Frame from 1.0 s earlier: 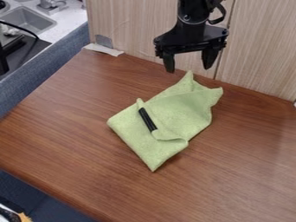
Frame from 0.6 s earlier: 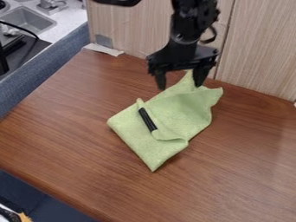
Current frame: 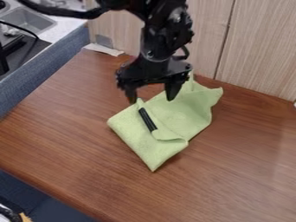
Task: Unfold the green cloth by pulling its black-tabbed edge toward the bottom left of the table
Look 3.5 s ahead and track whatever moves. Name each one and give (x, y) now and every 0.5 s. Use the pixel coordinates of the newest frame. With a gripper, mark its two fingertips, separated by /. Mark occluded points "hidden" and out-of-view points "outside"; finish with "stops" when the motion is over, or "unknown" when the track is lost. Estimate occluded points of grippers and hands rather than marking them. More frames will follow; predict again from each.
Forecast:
green cloth with black tabs: (165, 121) (165, 121) (165, 120) (165, 119) (165, 119) (159, 125) (152, 132) (146, 138)
black robot gripper: (133, 103)/(170, 101) (127, 117)/(160, 116) (130, 121)/(153, 121) (133, 117)/(147, 117) (135, 114)/(140, 114) (110, 135)/(122, 132) (86, 156)/(105, 151) (61, 177)/(87, 169)

